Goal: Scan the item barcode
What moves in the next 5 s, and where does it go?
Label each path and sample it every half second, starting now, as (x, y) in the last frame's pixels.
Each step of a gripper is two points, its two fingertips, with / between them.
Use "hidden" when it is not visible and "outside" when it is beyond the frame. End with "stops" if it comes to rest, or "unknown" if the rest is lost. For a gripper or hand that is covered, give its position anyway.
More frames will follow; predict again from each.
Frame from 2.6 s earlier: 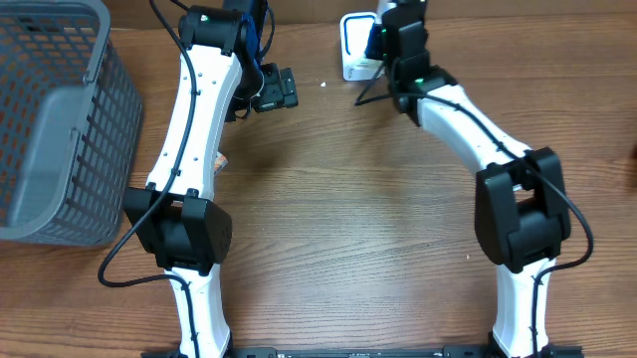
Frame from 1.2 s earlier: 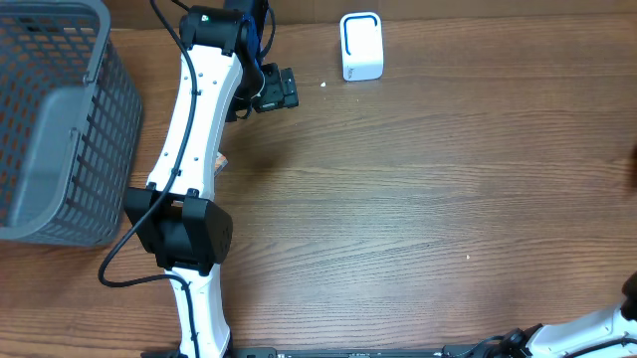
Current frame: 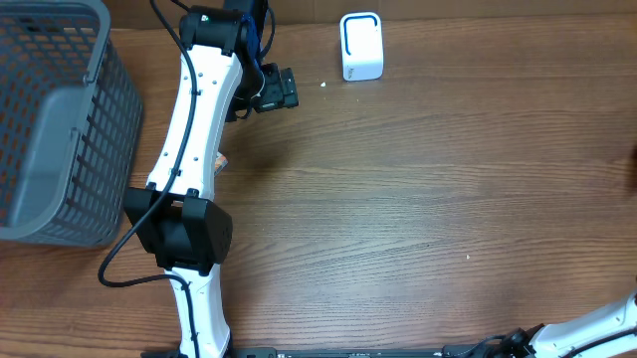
small orange packet: (209, 167) (209, 167) (209, 167) (209, 167) (209, 167) (213, 170) (272, 182) (306, 185) stops
robot's left gripper: (238, 118)/(287, 106) (238, 118)/(287, 106) (239, 118)/(288, 106) (219, 147)/(268, 137) (203, 155)/(247, 149) (220, 164)/(243, 163) (274, 172)/(274, 172) (332, 172)/(352, 172) (257, 163)/(302, 149) (253, 178)/(294, 160) (230, 178)/(266, 152)
robot's right gripper: outside outside (489, 85)/(519, 120) (462, 89)/(496, 120) (462, 89)/(496, 120) (462, 89)/(496, 120) (462, 89)/(496, 120) (462, 89)/(496, 120) (462, 89)/(496, 120) (462, 84)/(495, 115) (377, 109)/(412, 105)

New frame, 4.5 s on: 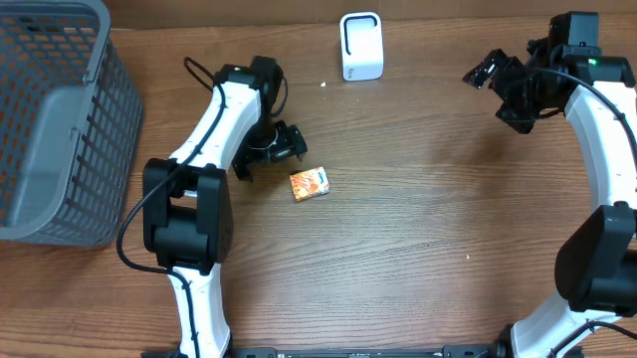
small orange packet: (310, 184) (310, 184) (310, 184) (309, 184) (309, 186) (308, 187) (308, 189) (308, 191) (308, 191) (305, 195) (302, 202)
robot's left gripper: (253, 178)/(294, 160) (230, 178)/(266, 152) stops
robot's right gripper: (462, 84)/(495, 115) (377, 109)/(412, 105) (316, 169)/(338, 153) (304, 183)/(320, 165) (325, 196)/(330, 194) (308, 156)/(318, 150) (317, 165)/(320, 164) (338, 199)/(338, 199) (321, 162)/(324, 161) (323, 180)/(323, 180) (324, 214)/(324, 214)

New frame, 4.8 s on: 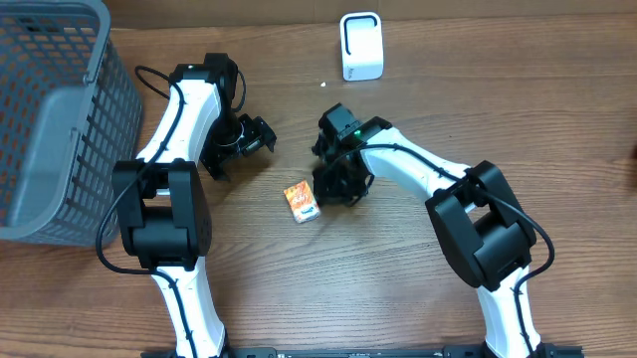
small orange packet: (302, 202) (302, 202) (302, 202) (302, 202) (307, 194) (325, 165) (359, 112) (358, 104) (362, 99) (367, 94) (400, 74)
robot's right gripper: (320, 207)/(320, 207) (303, 199)/(326, 196) (303, 202)/(319, 199) (306, 205)/(320, 203) (308, 208)/(309, 208) (334, 162)/(334, 162) (366, 120)/(366, 120) (366, 111)/(366, 111) (366, 108)/(366, 108) (367, 94)/(367, 94) (416, 85)/(417, 86)

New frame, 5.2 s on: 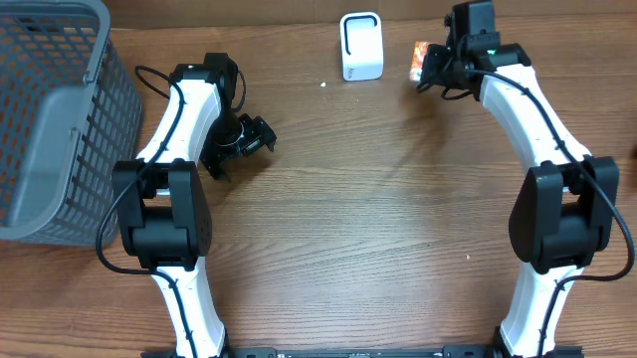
small orange packet: (421, 62) hidden hidden hidden hidden hidden hidden (614, 153) stops
robot's right gripper: (433, 68)/(434, 68) (389, 19)/(389, 18) (373, 27)/(373, 27) (368, 36)/(368, 36) outside (622, 68)/(622, 68) (621, 141)/(621, 141) (604, 146)/outside (613, 84)/outside (570, 104)/(618, 141) (484, 183)/(534, 201)

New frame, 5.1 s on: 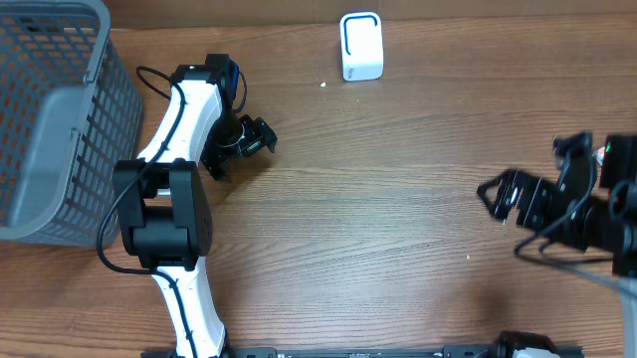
robot's right gripper: (475, 201)/(524, 217) (470, 222)/(519, 238) (468, 215)/(518, 224) (446, 214)/(492, 204) (440, 225)/(487, 203) (438, 227)/(486, 203) (443, 219)/(495, 199) (460, 210)/(515, 198) (475, 204)/(530, 201) stops

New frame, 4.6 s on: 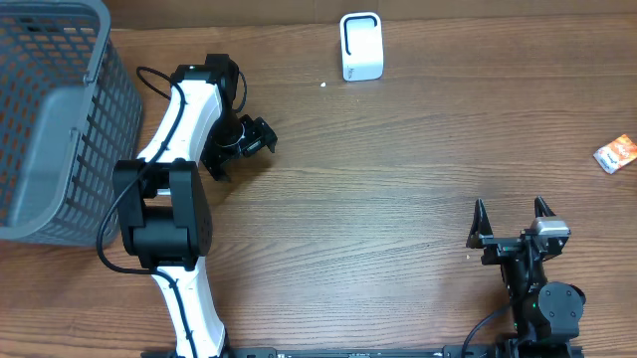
robot's left gripper: (232, 178)/(269, 153) (232, 178)/(269, 153) (232, 178)/(269, 153) (232, 178)/(269, 153) (219, 154)/(259, 128) (206, 143)/(258, 133) (184, 193)/(241, 192) (182, 211)/(236, 208) (173, 200)/(230, 199) (178, 196)/(236, 198) (189, 209)/(242, 210)

